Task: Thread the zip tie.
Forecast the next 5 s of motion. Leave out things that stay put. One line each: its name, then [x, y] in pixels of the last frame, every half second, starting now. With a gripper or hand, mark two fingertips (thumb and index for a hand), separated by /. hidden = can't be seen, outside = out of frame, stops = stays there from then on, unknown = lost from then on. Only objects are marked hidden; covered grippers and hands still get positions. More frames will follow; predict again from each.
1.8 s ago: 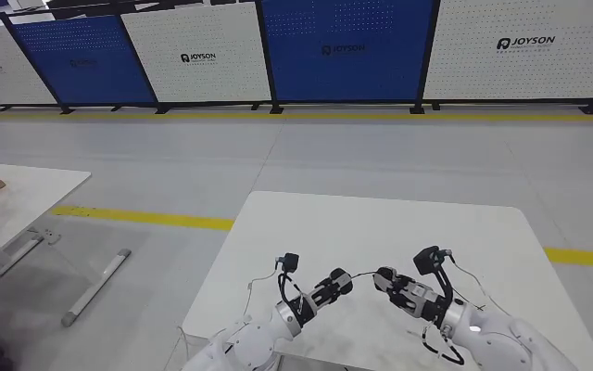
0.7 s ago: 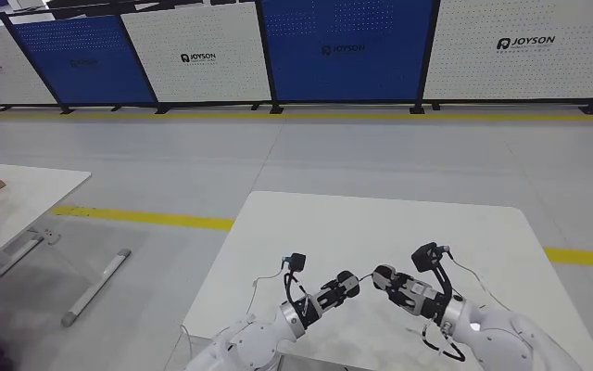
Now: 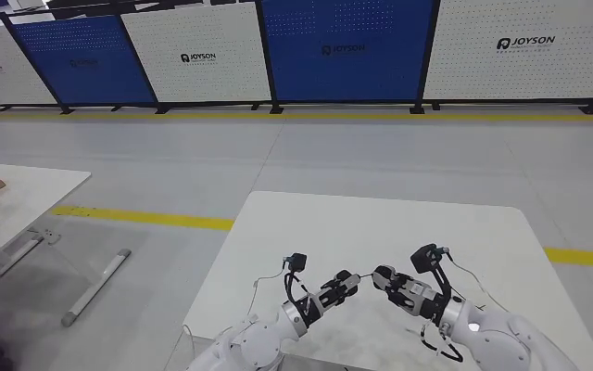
hand on the right: [373, 275]/[375, 271] [375, 275]/[377, 272] [371, 277]/[373, 273] [367, 277]/[370, 274] [365, 286]/[384, 276] [366, 287]/[388, 277] [370, 279]/[378, 274] [373, 276]/[375, 272] [375, 276]/[377, 272] stops
robot's right gripper: [371, 274]/[371, 274] [373, 274]/[373, 274] [369, 276]/[369, 276] [365, 277]/[365, 277] [360, 289]/[381, 272] [363, 292]/[389, 271] [368, 277]/[371, 274] stops

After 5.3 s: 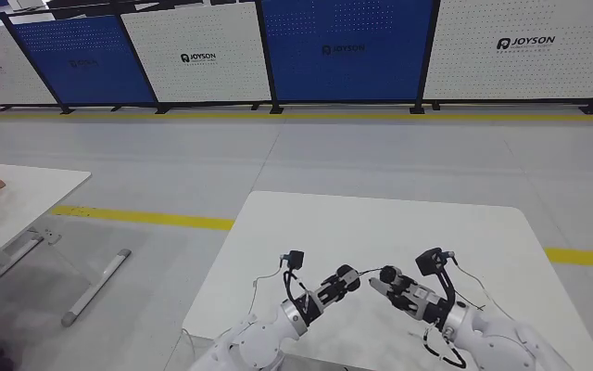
black zip tie: [361, 273] [364, 268] [366, 268] [370, 270] [373, 273] [375, 274] [374, 274] [374, 274] stops
hand on the left: [357, 273]/[359, 276] [355, 270]/[356, 273] [357, 270]/[358, 273] [360, 271]/[362, 274] [363, 274]/[364, 277] [364, 275]/[366, 279] [363, 275]/[365, 279] [365, 275]/[366, 279] [368, 276]/[370, 280] [372, 277]/[373, 281] [375, 279]/[376, 283]
hand on the right: [370, 280]/[382, 273] [370, 289]/[404, 279] [372, 287]/[409, 279] [371, 280]/[394, 274] [370, 279]/[386, 273] [369, 279]/[380, 273] [368, 280]/[376, 275] stops
robot's left gripper: [358, 269]/[359, 269] [356, 266]/[356, 266] [358, 266]/[358, 266] [362, 267]/[362, 267] [364, 270]/[364, 270] [367, 273]/[367, 273] [366, 272]/[366, 272] [365, 271]/[365, 270] [369, 274]/[369, 273] [374, 274]/[374, 274] [378, 274]/[378, 274]
robot's right gripper: [369, 281]/[379, 274] [371, 290]/[401, 272] [372, 288]/[410, 272] [368, 280]/[390, 269] [367, 279]/[383, 269] [366, 278]/[376, 272] [371, 276]/[371, 276] [363, 283]/[378, 273] [369, 277]/[373, 274] [369, 277]/[370, 276] [368, 279]/[369, 279]

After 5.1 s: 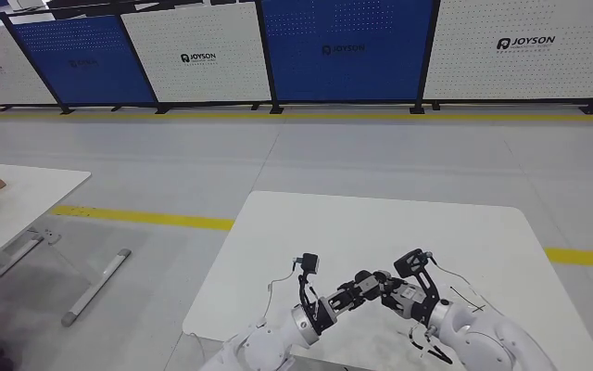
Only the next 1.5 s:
black zip tie: [372, 279] [368, 279] [331, 267] [318, 264]
hand on the left: [376, 279]/[376, 283] [372, 278]/[372, 282] [339, 259]/[340, 262] [325, 255]/[327, 257]
hand on the right: [378, 284]/[375, 277] [376, 283]/[372, 276] [428, 275]/[453, 278] [462, 274]/[497, 282]
robot's left gripper: [378, 276]/[379, 276] [374, 275]/[374, 274] [341, 254]/[341, 253] [325, 250]/[325, 249]
robot's right gripper: [368, 279]/[369, 279] [368, 277]/[368, 277] [426, 277]/[459, 270] [462, 274]/[502, 272]

